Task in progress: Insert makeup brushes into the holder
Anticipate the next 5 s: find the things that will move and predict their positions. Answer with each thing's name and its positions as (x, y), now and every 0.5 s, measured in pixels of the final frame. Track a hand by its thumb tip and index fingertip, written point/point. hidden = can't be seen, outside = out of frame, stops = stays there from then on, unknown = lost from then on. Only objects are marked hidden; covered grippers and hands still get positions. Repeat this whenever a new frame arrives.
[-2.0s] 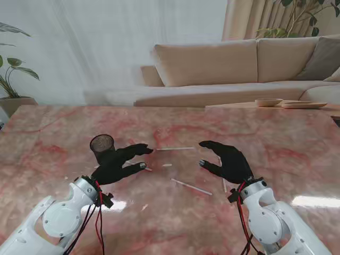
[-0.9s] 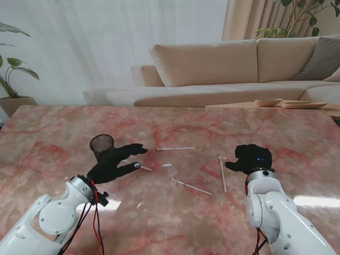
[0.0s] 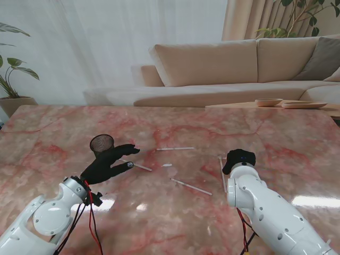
white makeup brush: (223, 174) (223, 174) (224, 173) (221, 173) (223, 174) (223, 174) (223, 173) (225, 176) (220, 169) (208, 159) (193, 149)
left hand: (133, 165)/(140, 151) (132, 165)/(139, 151) (131, 165)/(138, 151) (131, 166)/(137, 152) (130, 166)/(137, 152) (130, 166)/(137, 152) (129, 166)/(135, 152) (129, 166)/(135, 152) (130, 166)/(136, 152) (135, 166)/(141, 153) (143, 175)/(150, 155)
right hand: (224, 172)/(228, 163) (219, 173)/(225, 165) (217, 173)/(222, 166) (217, 176)/(221, 168) (218, 178)/(221, 170) (216, 178)/(220, 171) (217, 179)/(221, 171) (221, 181)/(224, 173) (218, 174)/(219, 166) (208, 161)/(207, 156) (194, 152)/(193, 146)

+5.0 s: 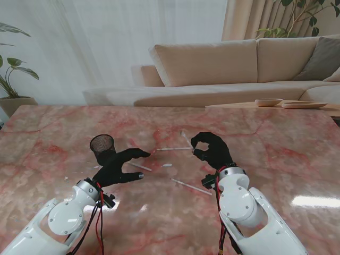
white makeup brush: (193, 149) (181, 146) (169, 145) (166, 146) (164, 148) (163, 149) (163, 150) (162, 150) (159, 149) (151, 146) (122, 136)
left hand: (143, 175)/(150, 155) (153, 169)/(160, 152) (161, 163)/(168, 149) (164, 163)/(166, 149) (164, 161)/(166, 148) (165, 161)/(165, 151) (165, 160)/(163, 152) (164, 160)/(162, 152) (161, 159)/(160, 151) (154, 154)/(155, 150) (125, 146)/(126, 141)
right hand: (194, 152)/(193, 146) (181, 150)/(181, 144) (169, 148)/(171, 143) (166, 150)/(167, 144) (164, 151)/(165, 146) (163, 152)/(165, 147) (164, 154)/(162, 146) (163, 153)/(160, 145) (163, 151)/(158, 142) (165, 150)/(159, 134) (168, 152)/(163, 137)

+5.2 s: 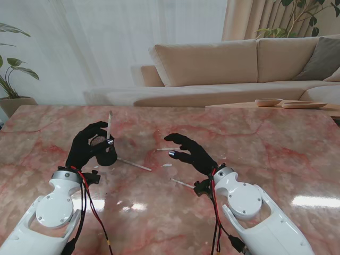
white makeup brush: (109, 132) (83, 131) (84, 124) (91, 122) (96, 122) (99, 124) (101, 128) (101, 132) (99, 137) (93, 144) (98, 148)
left hand: (113, 142)/(113, 138) (88, 141)/(87, 138) (90, 134)/(90, 131) (97, 130)/(96, 127) (102, 129)/(101, 127) (106, 132)/(104, 130) (106, 136)/(104, 133) (107, 140)/(103, 136) (106, 141)/(103, 136) (105, 142)/(106, 136) (103, 140)/(104, 132)
right hand: (169, 154)/(165, 139) (165, 157)/(160, 143) (165, 158)/(160, 145) (166, 159)/(161, 148) stops

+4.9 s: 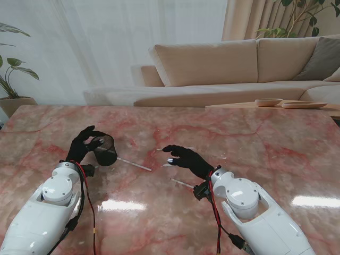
left hand: (104, 141)/(105, 134) (101, 138)/(102, 123) (107, 144)/(111, 123) (125, 160)/(130, 134) (138, 171)/(143, 145) (143, 174)/(147, 149) (143, 174)/(147, 150) (142, 173)/(146, 149) (141, 172)/(145, 149) (140, 171)/(144, 148) (139, 170)/(143, 148)
right hand: (168, 160)/(163, 150) (170, 160)/(166, 148) (178, 163)/(177, 147) (186, 173)/(190, 154) (186, 184)/(190, 167) (185, 190)/(187, 175) (185, 194)/(183, 180) (185, 194)/(183, 184) (184, 194)/(183, 185) (182, 194)/(181, 184) (188, 193)/(186, 184)

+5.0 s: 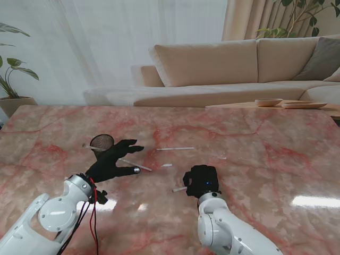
white makeup brush: (193, 186) (194, 183) (189, 174) (183, 165) (178, 157) (174, 157) (169, 158) (165, 158) (164, 159) stops
left hand: (139, 170)/(143, 148) (139, 169)/(143, 148) (143, 172)/(148, 151) (147, 175)/(154, 155) (151, 177)/(158, 158) (157, 175)/(160, 158) (163, 172)/(162, 158) (168, 170)/(163, 158) (168, 169)/(162, 159) stops
right hand: (188, 193)/(186, 184) (190, 190)/(187, 181) (185, 178)/(183, 171) (180, 166)/(179, 161) (176, 157)/(176, 152) (172, 157)/(173, 152) (169, 157)/(169, 152) (166, 157)/(167, 153) (165, 158)/(165, 154) stops

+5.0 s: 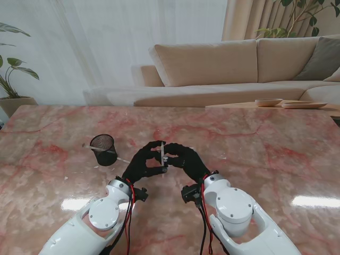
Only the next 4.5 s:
white makeup brush: (163, 159) (161, 158) (148, 150) (122, 134) (102, 124) (89, 118) (94, 118) (101, 124) (101, 128) (101, 129)
left hand: (166, 169)/(161, 161) (165, 168)/(161, 162) (151, 159)/(149, 155) (127, 145)/(124, 141) (107, 132)/(105, 129) (94, 128)/(92, 125) (99, 127)/(96, 124) (105, 132)/(102, 130) (106, 136)/(103, 133) (106, 137)/(103, 134)
right hand: (164, 159)/(164, 152) (164, 156)/(163, 143) (169, 154)/(169, 141) (167, 156)/(166, 145) (166, 158)/(165, 148) (164, 159)/(163, 150) (164, 160)/(163, 152) stops

